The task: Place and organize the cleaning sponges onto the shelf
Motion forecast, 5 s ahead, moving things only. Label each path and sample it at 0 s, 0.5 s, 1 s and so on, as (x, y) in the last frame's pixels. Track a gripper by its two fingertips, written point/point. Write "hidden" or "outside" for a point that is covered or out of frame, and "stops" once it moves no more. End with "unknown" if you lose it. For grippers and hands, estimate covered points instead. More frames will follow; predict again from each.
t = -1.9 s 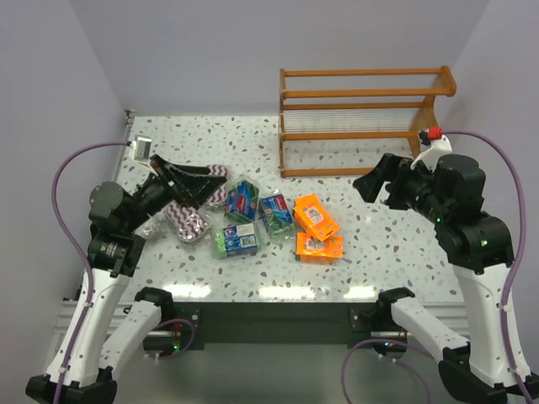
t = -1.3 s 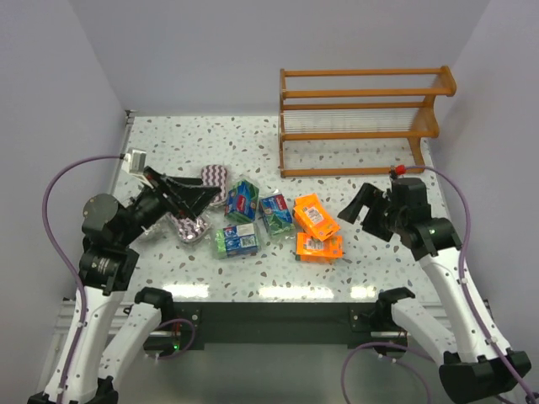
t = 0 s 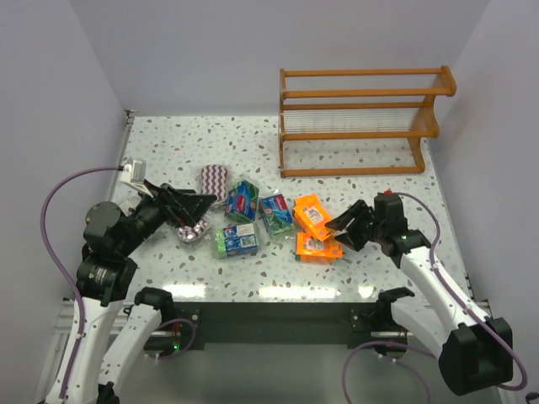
orange sponge pack: (317, 218) (314, 216) (314, 205) (322, 162) (335, 145) (343, 179) (349, 133) (369, 74) (414, 56) (432, 70) (436, 71)
robot's right gripper: (327, 224)/(335, 236) (326, 227)/(328, 231) (327, 220)/(327, 220) (331, 180)/(331, 180) (347, 153)/(347, 153) (354, 189)/(354, 189) (359, 150)/(359, 150) (381, 86)/(381, 86) (423, 68)/(423, 68) (442, 79)/(442, 79) (442, 85)/(442, 85)

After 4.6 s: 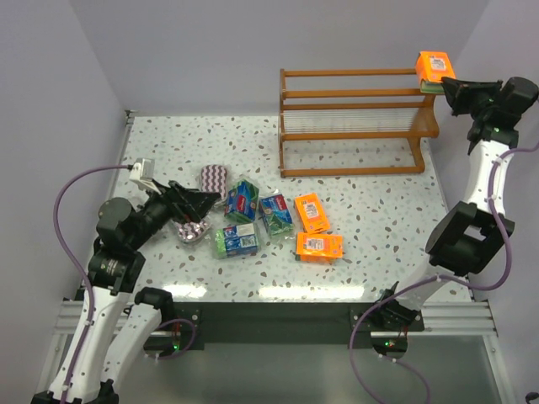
orange sponge pack: (435, 72) (436, 70) (437, 68) (438, 67) (415, 71) (397, 72) stops
robot's right gripper: (444, 80)/(444, 80) (442, 86)/(442, 86) (443, 82)/(443, 82) (446, 76)/(446, 76) (425, 80)/(425, 80) (406, 86)/(406, 86) (408, 82)/(406, 91) (414, 81)/(408, 105) (348, 185)/(358, 204) (344, 247)/(356, 258) (336, 249)/(347, 257)

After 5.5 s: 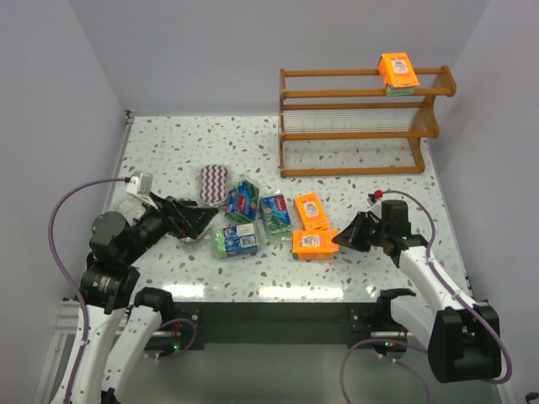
orange sponge pack: (315, 244) (318, 189) (323, 131) (351, 78) (359, 56) (354, 61) (354, 69) (351, 74) (353, 74) stops
robot's left gripper: (196, 202)/(216, 207) (198, 202)/(217, 206) (200, 197)/(219, 200) (198, 193)/(217, 196) (199, 191)/(217, 194) (198, 193)/(216, 195) stops
robot's right gripper: (334, 240)/(334, 240) (329, 234)/(329, 234) (346, 129)/(346, 129) (384, 62)/(384, 62) (377, 58)/(377, 58) (369, 63)/(369, 63) (367, 75)/(367, 75) (361, 82)/(361, 82) (362, 83)/(362, 83) (364, 84)/(364, 84) (364, 82)/(362, 94)

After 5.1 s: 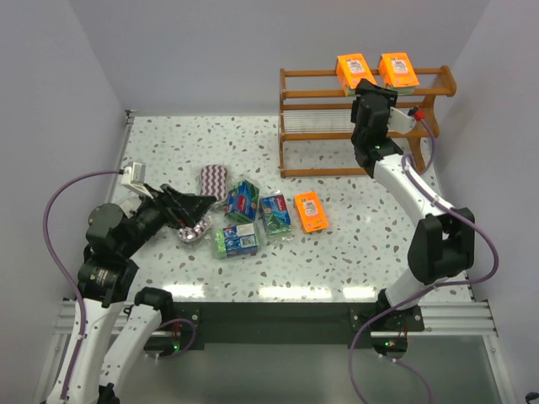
orange sponge pack: (311, 212) (311, 212) (311, 212) (311, 212) (311, 212) (310, 211) (307, 194) (306, 148) (305, 62) (306, 58) (303, 69)
robot's left gripper: (195, 194)/(214, 196) (194, 195)/(213, 198) (202, 197)/(220, 199) (203, 200)/(221, 202) (202, 200)/(220, 202) (203, 201)/(220, 203) (200, 202)/(218, 204) (201, 202)/(218, 203) (201, 202)/(219, 203) (200, 202)/(218, 204) (198, 205)/(216, 206)
robot's right gripper: (364, 80)/(362, 96) (373, 88)/(373, 112) (340, 212)/(348, 226) (326, 231)/(332, 246) (315, 224)/(320, 237) (316, 221)/(318, 224) (316, 214)/(316, 214) (317, 163)/(317, 163) (314, 77)/(314, 77) (309, 70)/(309, 70) (305, 81)/(305, 81)

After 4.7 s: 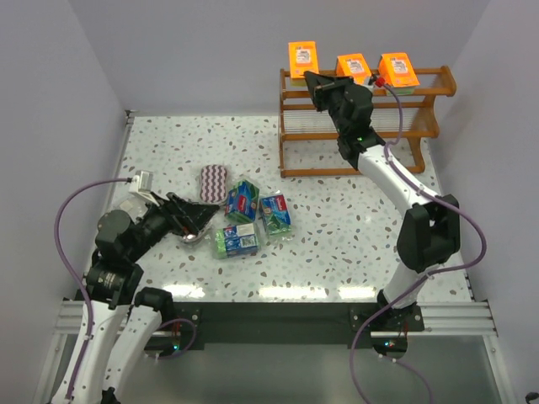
orange sponge pack: (303, 63) (302, 72) stops
robot's right gripper: (307, 74)/(307, 74) (305, 82)/(305, 82) (305, 82)/(305, 82) (305, 83)/(305, 84) (305, 83)/(305, 83) (304, 76)/(304, 90) (315, 90)/(315, 111) (303, 201)/(312, 217) (293, 228)/(305, 243) (283, 227)/(295, 243) (283, 226)/(286, 231)

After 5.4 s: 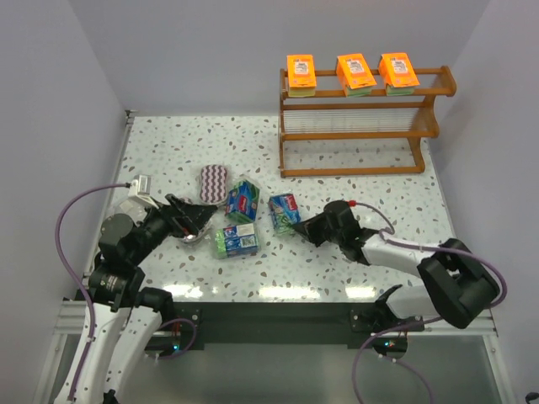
blue-green sponge pack: (285, 214) (342, 178) (366, 148) (373, 124) (380, 116) (386, 115) stops
blue-green sponge pack: (243, 201) (248, 202) (254, 203) stops
robot's left gripper: (197, 206)/(215, 205) (198, 205)/(217, 204) (197, 204)/(216, 204) (200, 203)/(219, 202) (205, 194)/(224, 193) (209, 185)/(228, 184) (211, 183)/(229, 181) (212, 182)/(229, 181) (211, 183)/(229, 182) (209, 186)/(227, 185) (208, 213)/(227, 208)
robot's right gripper: (294, 226)/(294, 226) (352, 185)/(352, 185) (376, 147)/(376, 147) (380, 133)/(380, 133) (387, 128)/(387, 128) (398, 117)/(398, 117) (397, 122)/(397, 122) (397, 120)/(397, 122) (398, 121)/(395, 130) (394, 134)/(391, 145) (313, 204)/(317, 213)

